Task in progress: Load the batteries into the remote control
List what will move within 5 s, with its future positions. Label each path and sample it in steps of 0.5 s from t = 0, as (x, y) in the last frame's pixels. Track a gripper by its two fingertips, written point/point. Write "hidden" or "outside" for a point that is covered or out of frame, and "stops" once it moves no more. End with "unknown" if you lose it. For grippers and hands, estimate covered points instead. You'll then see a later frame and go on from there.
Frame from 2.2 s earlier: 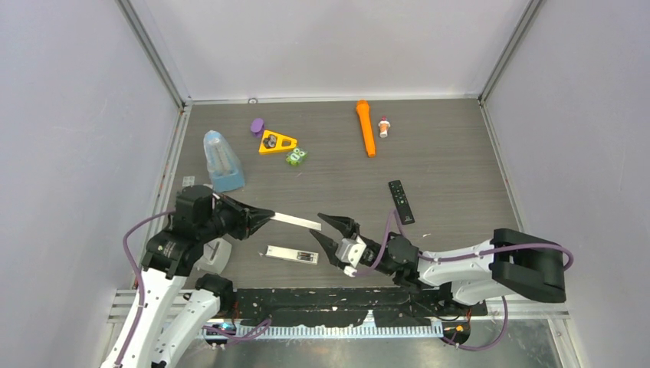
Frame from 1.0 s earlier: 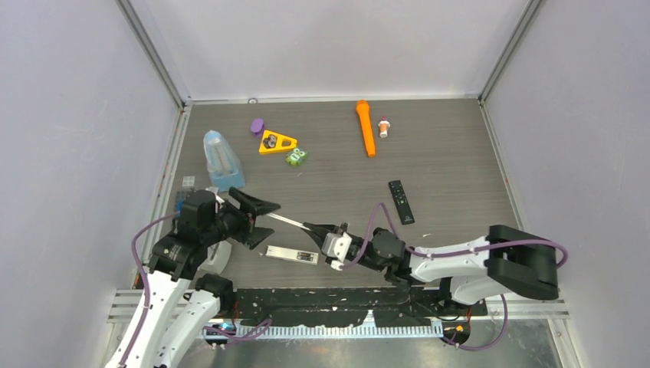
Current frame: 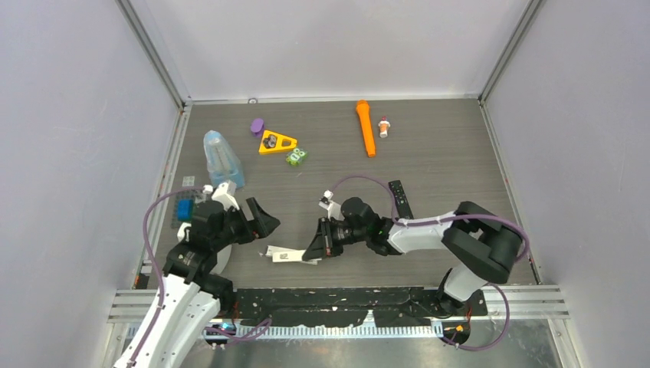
robot's left gripper: (257, 226)/(278, 220) (258, 241)/(277, 234) (259, 248)/(275, 241) (260, 249)/(274, 242) (260, 250)/(273, 244) (261, 253)/(273, 246) (263, 254)/(272, 248) (265, 253)/(273, 249) (271, 252)/(275, 249) stops
robot's right gripper: (303, 259)/(304, 259) (295, 255)/(296, 255) (295, 250)/(296, 250) (297, 251)/(297, 252) (299, 253)/(300, 253) (298, 254)/(299, 255) (302, 256)/(302, 256) (302, 257)/(303, 257) (304, 257)/(305, 258) (308, 258)/(314, 261) (323, 263)/(331, 267)

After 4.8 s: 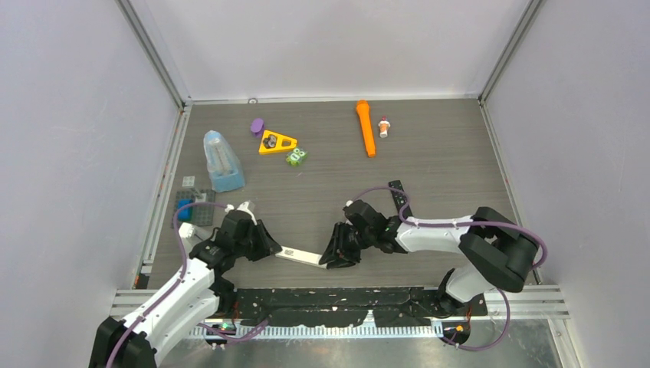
white remote control: (302, 257) (302, 257) (302, 257) (302, 256) (302, 255) (301, 255) (300, 256) (299, 256) (299, 256) (303, 253) (342, 225)
white battery cover: (302, 257) (302, 257) (302, 257) (302, 256) (302, 255) (301, 255) (300, 256) (299, 256) (299, 256) (303, 253) (342, 225)
robot's left gripper: (276, 250)/(279, 248) (276, 250)/(279, 248) (274, 250)/(277, 249) (274, 250)/(278, 249) (275, 250)/(279, 248) (276, 248)/(280, 247) (280, 243)/(281, 243) (270, 245)/(283, 241) (245, 223)/(273, 218) (229, 236)/(258, 227) (218, 237)/(246, 231)
robot's right gripper: (320, 263)/(327, 266) (329, 262)/(336, 265) (331, 261)/(333, 262) (324, 255)/(330, 257) (326, 259)/(328, 259) (325, 262)/(326, 263) (323, 266)/(324, 266) (318, 256)/(327, 259) (289, 258)/(307, 240) (298, 262)/(310, 243) (335, 234)/(343, 229)

